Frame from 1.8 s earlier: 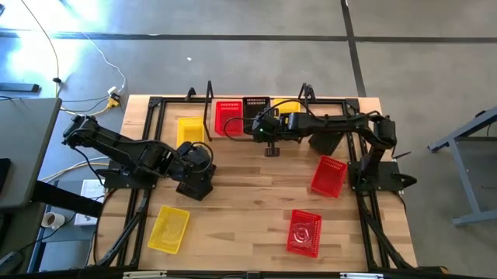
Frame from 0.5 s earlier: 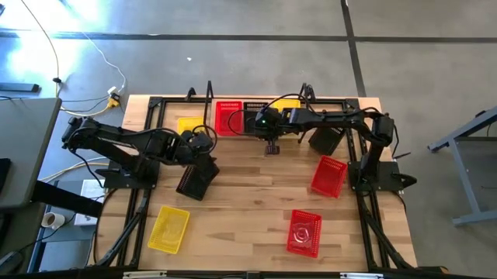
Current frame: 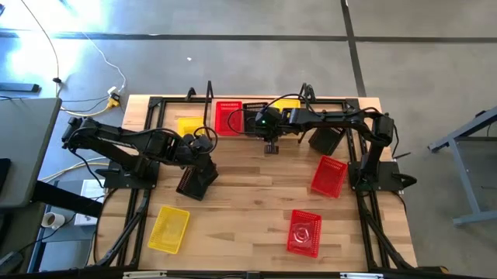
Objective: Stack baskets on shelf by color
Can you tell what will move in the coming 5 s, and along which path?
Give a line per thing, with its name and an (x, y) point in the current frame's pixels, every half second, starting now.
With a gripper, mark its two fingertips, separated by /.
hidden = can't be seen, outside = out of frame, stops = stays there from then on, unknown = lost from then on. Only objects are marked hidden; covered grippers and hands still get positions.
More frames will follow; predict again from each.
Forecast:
yellow plastic basket: (169, 229) (169, 229) (169, 229) (169, 229) (169, 229) (169, 229) (169, 230) (176, 233) (198, 229) (218, 207) (232, 185)
robot's left gripper: (211, 158)/(215, 165) (204, 165)/(208, 171) (180, 179)/(186, 184) (160, 197)/(167, 201) (157, 209)/(165, 212) (154, 211)/(162, 214) (157, 217)/(163, 219) (165, 221)/(165, 221) (192, 220)/(192, 220) (209, 196)/(209, 196) (221, 177)/(221, 177)
robot's right gripper: (262, 136)/(263, 132) (261, 139)/(262, 135) (257, 129)/(258, 125) (257, 136)/(257, 132) (255, 147)/(255, 142) (255, 159)/(256, 155) (260, 181)/(260, 176) (263, 202)/(263, 197) (259, 218)/(258, 212) (251, 227)/(249, 222) (245, 218)/(242, 212)

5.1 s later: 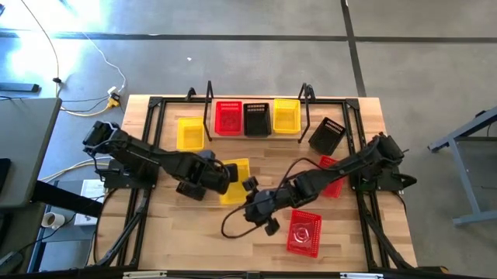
yellow plastic basket: (235, 181) (239, 174) (244, 171) (249, 172) (256, 178) (268, 179) (279, 163) (293, 124) (289, 106) (283, 106) (283, 108)
robot's left gripper: (223, 175)/(223, 175) (227, 169)/(227, 169) (235, 167)/(235, 167) (233, 166)/(236, 166) (231, 163)/(238, 165) (232, 159)/(237, 162) (235, 150)/(239, 154) (242, 150)/(246, 153) stops
robot's right gripper: (243, 213)/(241, 207) (248, 199)/(245, 192) (253, 194)/(251, 188) (253, 191)/(253, 191) (262, 194)/(262, 194) (269, 198)/(269, 198) (276, 182)/(276, 182) (288, 143)/(288, 143) (287, 125)/(287, 125) stops

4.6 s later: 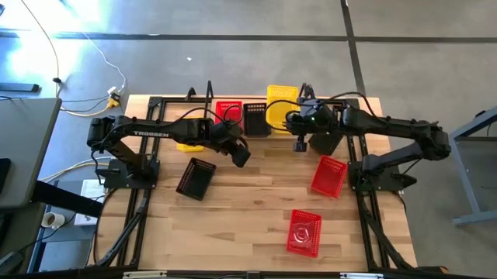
black plastic basket: (196, 179) (196, 179) (196, 179) (196, 179) (196, 179) (196, 179) (196, 179) (196, 179) (196, 179) (199, 179) (206, 181)
robot's left gripper: (242, 149)/(246, 153) (242, 149)/(246, 153) (242, 148)/(246, 152) (242, 148)/(246, 152) (242, 148)/(246, 152) (242, 149)/(246, 152) (229, 153)/(233, 158) (202, 181)/(202, 188) (189, 193)/(187, 201) (187, 192)/(186, 199) (195, 201)/(195, 201)
robot's right gripper: (283, 124)/(283, 124) (286, 124)/(286, 124) (287, 126)/(287, 126) (287, 125)/(287, 125) (287, 127)/(288, 123) (287, 126)/(288, 122) (287, 130)/(288, 125) (286, 140)/(287, 135) (284, 154)/(285, 150) (284, 159)/(286, 155) (284, 159)/(285, 155)

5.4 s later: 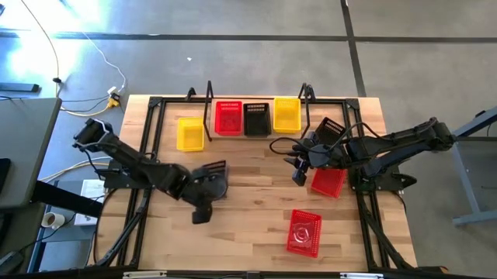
black plastic basket: (212, 181) (236, 146) (247, 111) (247, 97) (254, 112) (256, 117) stops
robot's left gripper: (215, 199)/(215, 199) (239, 165)/(239, 165) (250, 127)/(250, 127) (255, 115)/(255, 115) (257, 127)/(257, 127) (255, 133)/(255, 133) (253, 131)/(253, 131) (254, 131)/(254, 131) (253, 130)/(253, 131) (254, 127)/(255, 131) (254, 124)/(255, 131)
robot's right gripper: (284, 159)/(285, 155) (285, 149)/(288, 145) (289, 134)/(292, 131) (290, 126)/(294, 123) (293, 124)/(296, 121) stops

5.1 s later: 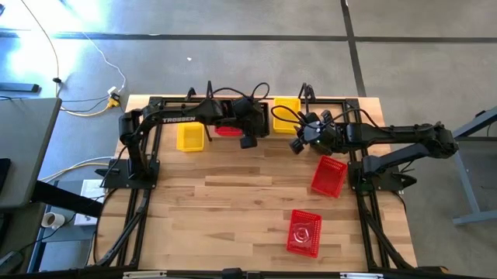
red plastic basket: (329, 177) (329, 177) (329, 177) (329, 177) (329, 177) (329, 177) (329, 177) (324, 178) (304, 173) (286, 165) (270, 156)
robot's left gripper: (255, 122)/(256, 128) (250, 123)/(251, 130) (239, 141)/(240, 148) (241, 157)/(241, 164) (241, 164)/(240, 171) (241, 161)/(241, 168) (241, 160)/(241, 168) (241, 161)/(241, 168) (243, 166)/(242, 173) (246, 179)/(244, 187) (246, 175)/(245, 183)
robot's right gripper: (294, 127)/(297, 124) (289, 147)/(291, 144) (300, 169)/(304, 167) (322, 176)/(327, 177) (333, 183)/(338, 183) (337, 187)/(342, 187) (337, 190)/(342, 190) (335, 192)/(336, 192) (318, 185)/(318, 185) (293, 170)/(293, 170) (271, 163)/(271, 163)

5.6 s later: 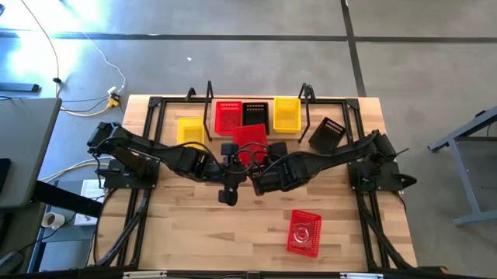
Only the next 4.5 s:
red plastic basket: (250, 146) (246, 150) (242, 151) (253, 150) (250, 143) (241, 122) (232, 115) (228, 112) stops
robot's left gripper: (246, 167)/(246, 175) (245, 168)/(243, 176) (245, 169)/(244, 174) (244, 170)/(244, 170) (239, 161)/(239, 161) (232, 142)/(232, 142) (224, 131)/(224, 131) (220, 126)/(220, 126) stops
robot's right gripper: (266, 157)/(266, 157) (264, 161)/(264, 161) (260, 163)/(260, 163) (261, 164)/(265, 162) (269, 152)/(277, 146) (288, 122)/(296, 116) (299, 108)/(308, 101) (300, 104)/(309, 98) stops

